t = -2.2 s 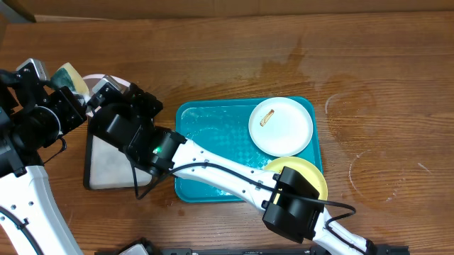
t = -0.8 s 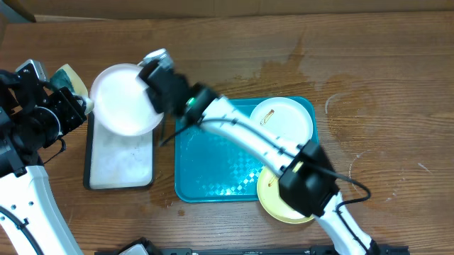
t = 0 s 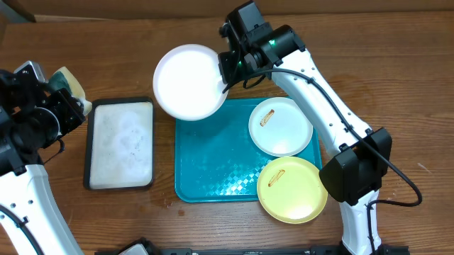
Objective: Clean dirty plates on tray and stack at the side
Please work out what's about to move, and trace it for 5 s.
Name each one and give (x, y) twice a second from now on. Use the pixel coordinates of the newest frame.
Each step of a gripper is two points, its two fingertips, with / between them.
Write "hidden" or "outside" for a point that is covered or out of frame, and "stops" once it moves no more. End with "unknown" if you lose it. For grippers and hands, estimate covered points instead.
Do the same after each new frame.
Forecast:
pink plate: (191, 82) (176, 103) (236, 103) (297, 103) (357, 103) stops
white plate: (280, 127) (280, 127) (280, 127) (280, 127) (280, 127) (280, 127) (280, 127) (272, 127) (257, 128) (226, 129) (228, 129)
yellow-green sponge: (70, 88) (74, 91) (76, 91) (79, 90) (82, 90) (82, 90) (82, 91) (82, 91) (85, 90) (104, 90) (135, 94)
robot's left gripper: (82, 104)/(82, 103) (85, 106)/(85, 106) (90, 105)/(90, 105) (93, 105)/(93, 104) (93, 104)/(93, 104) (93, 105)/(94, 105) (93, 106)/(94, 105) (93, 106)/(94, 105) (93, 106)/(94, 105) (112, 103)/(113, 103) (119, 102)/(120, 102)
robot's right gripper: (224, 75)/(224, 75) (208, 87)/(208, 87) (317, 66)/(317, 66) (400, 94)/(400, 94) (376, 116)/(392, 128) (343, 103)/(359, 113) (308, 130)/(321, 134) (305, 136)/(310, 137) (282, 131)/(287, 131) (250, 128)/(259, 124) (255, 133)/(260, 134)

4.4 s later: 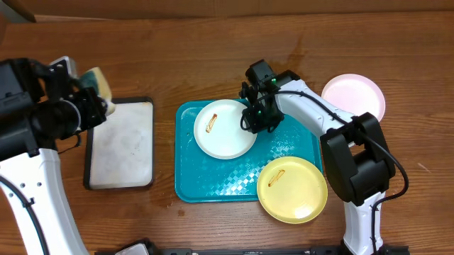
yellow-green sponge: (98, 89) (129, 94) (160, 98) (191, 103) (211, 109) (221, 115) (222, 122) (222, 127) (221, 129) (218, 127) (216, 124)
robot's left gripper: (106, 104)/(106, 104) (119, 102)/(119, 102) (144, 103)/(145, 103) (188, 113)/(189, 114) (206, 115)/(207, 115) (217, 123)/(218, 123) (216, 133)/(216, 134) (222, 142)/(222, 142) (216, 143)/(216, 143) (213, 136)/(213, 136) (211, 130)/(212, 130)
robot's right gripper: (250, 130)/(258, 127) (258, 133)/(265, 133) (256, 130)/(256, 130) (259, 129)/(269, 126) (259, 135)/(272, 135) (258, 131)/(267, 131) (260, 129)/(260, 129) stops

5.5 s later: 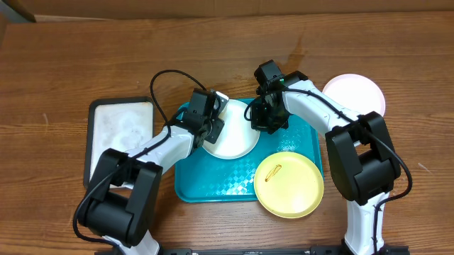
white plate: (229, 129) (228, 128) (228, 127) (228, 125) (212, 113) (172, 98) (128, 93) (109, 90) (113, 92) (159, 93) (293, 53)
yellow-green sponge: (213, 120) (212, 118) (201, 52) (142, 89) (95, 103) (66, 108) (40, 135) (32, 145) (36, 144) (46, 136) (71, 119)
robot's left gripper: (210, 121)/(210, 121) (209, 111)/(210, 111) (197, 67)/(197, 67) (139, 119)/(139, 119) (105, 114)/(106, 112) (69, 114)/(68, 114) (45, 146)/(45, 146) (45, 150)/(45, 149) (48, 148)/(49, 147) (58, 140)/(58, 139) (85, 125)/(85, 125)
robot's right gripper: (259, 129)/(259, 129) (258, 130)/(258, 130) (258, 129)/(259, 129) (258, 131)/(258, 131) (253, 98)/(253, 98) (195, 97)/(195, 97) (157, 86)/(157, 86) (139, 86)/(139, 85) (144, 89)/(144, 89) (186, 79)/(186, 79) (345, 62)/(345, 62)

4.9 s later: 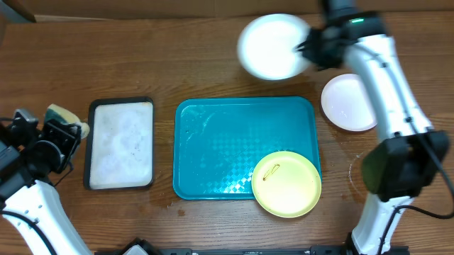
white plate: (275, 47) (368, 79) (359, 93) (353, 102) stops
yellow plate: (287, 184) (287, 184) (287, 184) (287, 184) (287, 184) (287, 184) (287, 184) (285, 181) (284, 176) (282, 172) (267, 145)
yellow-green sponge: (66, 121) (93, 110) (94, 111) (94, 111) (95, 113) (96, 115) stops
robot's left gripper: (80, 127)/(80, 127) (104, 119)/(105, 119) (105, 120)/(105, 120) (105, 122)/(106, 122) (107, 124)/(107, 124) stops
robot's right gripper: (318, 58)/(318, 58) (396, 98)/(396, 98) (370, 111)/(381, 120) (348, 127)/(357, 133) (330, 174)/(337, 178) (319, 188)/(326, 192) (318, 198)/(321, 200) (317, 204)/(324, 208) (316, 201)/(320, 203) (311, 190)/(311, 190) (298, 155)/(299, 155)

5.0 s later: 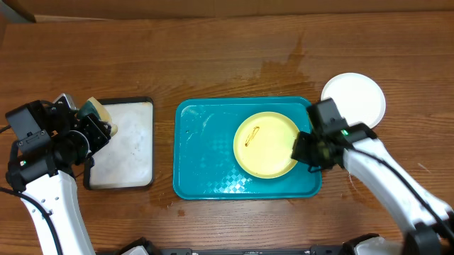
yellow plate: (267, 145) (254, 140) (249, 142) (249, 141) (249, 142) (249, 142) (254, 144) (254, 144) (253, 140) stops
yellow-green sponge: (97, 116) (103, 117) (117, 145) (122, 153) (121, 152) (121, 152) (124, 151) stops
robot's left gripper: (108, 127)/(108, 126) (111, 129)/(112, 129) (114, 147)/(132, 137) (106, 149)/(128, 136) (111, 147)/(121, 141) (107, 148)/(125, 136) (114, 142)/(124, 136) (117, 141)/(127, 135) (119, 140)/(129, 134) stops
robot's right gripper: (298, 155)/(299, 155) (285, 143)/(286, 143) (279, 135)/(291, 135) (279, 138)/(292, 138) (278, 136)/(296, 137) (277, 134)/(296, 134) (278, 145)/(292, 145) (285, 151)/(285, 151) (281, 134)/(294, 131) (283, 148)/(294, 150) (282, 149)/(292, 151)

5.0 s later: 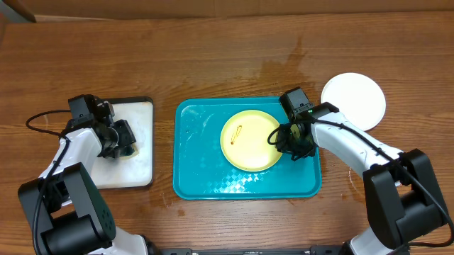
yellow plate: (253, 140) (253, 140) (251, 139) (250, 137) (250, 137) (252, 136) (258, 131) (257, 133) stops
yellow-green sponge: (126, 149) (126, 149) (126, 149) (125, 149) (110, 119) (109, 120) (114, 121) (115, 122) (116, 123) (128, 115) (169, 104)
robot's left gripper: (117, 142)/(133, 134) (119, 144)/(133, 137) (121, 143)/(131, 138) (125, 137)/(125, 137) (109, 115)/(109, 115) (109, 114)/(109, 114) (115, 112)/(115, 112) (115, 113)/(115, 113) (115, 117)/(115, 117) (109, 118)/(109, 117) (170, 98)/(171, 98)
robot's right gripper: (282, 149)/(292, 151) (282, 150)/(288, 151) (280, 147)/(282, 148) (281, 146)/(281, 146) (279, 146)/(283, 147) (280, 143)/(281, 143) (288, 135)/(290, 136) stops

